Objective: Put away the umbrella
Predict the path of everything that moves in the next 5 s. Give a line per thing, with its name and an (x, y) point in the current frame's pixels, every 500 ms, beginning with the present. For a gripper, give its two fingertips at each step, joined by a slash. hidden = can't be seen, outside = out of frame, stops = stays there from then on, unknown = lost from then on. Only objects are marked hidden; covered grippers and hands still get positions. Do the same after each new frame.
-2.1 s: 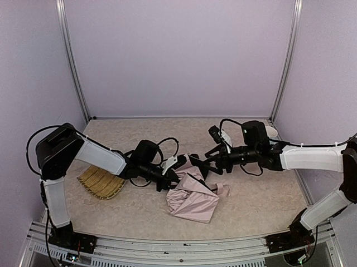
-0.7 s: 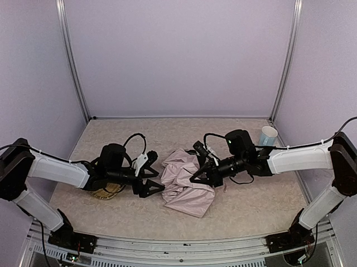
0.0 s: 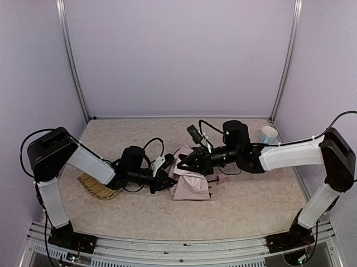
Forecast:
pink folding umbrella: (193, 176) (193, 176) (193, 176) (194, 176) (195, 176) (195, 176) (195, 176) (195, 174) (196, 168) stops
robot's left gripper: (177, 182)/(177, 183) (178, 184)/(178, 185) (173, 180)/(175, 188) (172, 161)/(178, 170) (177, 166)/(183, 173) (169, 159)/(175, 168) (187, 165)/(190, 169) (186, 167)/(186, 167) (187, 168)/(187, 168) stops
robot's right gripper: (178, 165)/(178, 165) (181, 156)/(181, 156) (179, 168)/(179, 168) (181, 163)/(181, 163) (180, 154)/(180, 154) (181, 156)/(181, 156) (181, 154)/(181, 154) (189, 144)/(193, 141) (198, 163)/(202, 156) (191, 190)/(190, 170) (193, 184)/(190, 167)

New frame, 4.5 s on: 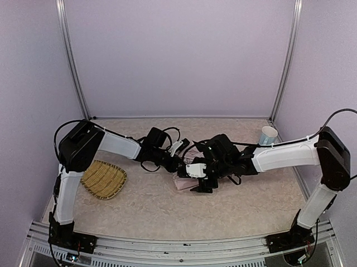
pink folding umbrella: (197, 169) (197, 170) (197, 170) (197, 178) (197, 184) (198, 184) (200, 183) stops
robot's left gripper: (187, 169)/(187, 169) (187, 170)/(188, 170) (176, 163)/(181, 167) (157, 149)/(162, 159) (178, 181)/(178, 200) (183, 185)/(182, 199) (185, 190)/(185, 196) (186, 190)/(186, 196) (183, 191)/(183, 196) (187, 191)/(187, 196) (187, 193)/(187, 196)
robot's right gripper: (191, 190)/(190, 170) (193, 184)/(190, 167) (191, 183)/(190, 175) (189, 195)/(189, 188) (188, 198)/(187, 194) (188, 198)/(187, 193) (203, 186)/(209, 170) (247, 175)/(259, 173) (212, 188)/(217, 186) (213, 180)/(221, 168) (198, 205)/(198, 184)

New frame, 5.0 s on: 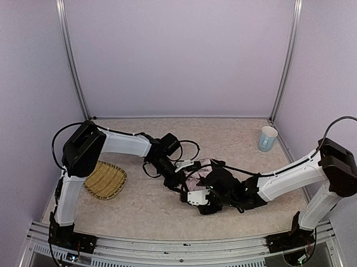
robot's left gripper: (187, 193)/(187, 196) (186, 196)/(186, 199) (167, 177)/(169, 191) (172, 176)/(173, 193) (181, 179)/(179, 201) (186, 186)/(185, 197) (190, 191)/(189, 199) (190, 193)/(189, 198) (189, 193)/(189, 198) (173, 184)/(175, 198) (150, 153)/(158, 173)
robot's right gripper: (198, 205)/(198, 184) (198, 196)/(198, 186) (195, 200)/(195, 192) (193, 199)/(194, 193) (191, 198)/(190, 194) (193, 197)/(194, 187) (210, 182)/(215, 168) (204, 204)/(205, 182) (201, 196)/(201, 186) (200, 196)/(200, 190) (201, 197)/(201, 192)

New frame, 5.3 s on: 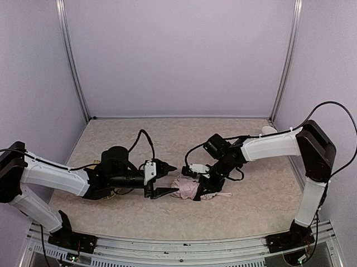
robot's left gripper: (175, 168)/(178, 188) (181, 182)/(179, 204) (183, 188)/(182, 195) (188, 187)/(187, 192) (188, 188)/(187, 193) (187, 192)/(186, 196) (178, 182)/(179, 199) (135, 139)/(150, 156) (167, 173)/(171, 200) (175, 172)/(176, 195) (179, 186)/(178, 194)
robot's right gripper: (199, 197)/(199, 193) (193, 197)/(193, 194) (194, 196)/(195, 187) (213, 188)/(216, 173) (201, 196)/(202, 176) (200, 194)/(199, 182) (197, 191)/(197, 186) (198, 195)/(198, 191) (193, 193)/(193, 191) (192, 192)/(191, 190) (193, 194)/(192, 184)

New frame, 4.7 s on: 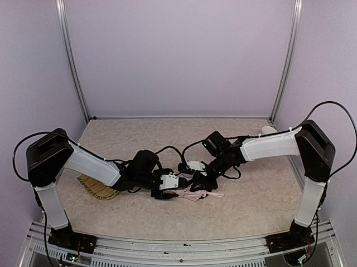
pink folding umbrella: (192, 187) (196, 186) (198, 184) (199, 181) (199, 181) (198, 182) (198, 183) (198, 169) (199, 150) (197, 136) (194, 130)
robot's left gripper: (178, 179)/(177, 195) (183, 187)/(182, 193) (185, 186)/(185, 191) (185, 187)/(185, 191) (187, 189)/(186, 193) (187, 189)/(186, 193) (175, 179)/(176, 196) (158, 131)/(170, 151) (171, 146)/(174, 158) (187, 151)/(190, 168) (195, 147)/(199, 163)
robot's right gripper: (192, 191)/(192, 188) (198, 192)/(198, 180) (212, 178)/(216, 162) (202, 198)/(203, 175) (200, 198)/(198, 175) (196, 192)/(196, 180) (196, 194)/(195, 184) (201, 180)/(202, 171) (204, 150)/(206, 141) (201, 131)/(203, 121) (198, 130)/(199, 121)

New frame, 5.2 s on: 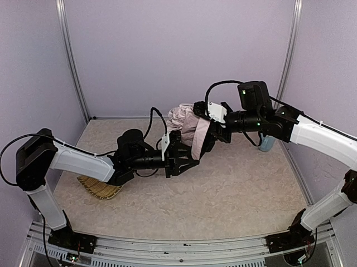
pink folding umbrella: (193, 129) (202, 124) (205, 137) (198, 153) (191, 179) (192, 194) (191, 196) (191, 196) (190, 195) (192, 193) (196, 192)
robot's left gripper: (197, 150)/(199, 161) (190, 160)/(190, 160) (185, 155)/(185, 156) (194, 152)/(194, 152) (191, 165)/(191, 166) (186, 178)/(186, 178) (169, 138)/(175, 149) (159, 159)/(163, 177) (177, 185)/(177, 204) (182, 194)/(182, 200) (186, 194)/(186, 199)
robot's right gripper: (197, 129)/(199, 120) (208, 120)/(211, 113) (211, 132)/(212, 124) (203, 158)/(203, 150) (193, 194)/(191, 187) (191, 208)/(189, 202) (189, 208)/(188, 203) (190, 205)/(189, 200) (190, 203)/(189, 199) (192, 200)/(192, 196) (205, 196)/(207, 186)

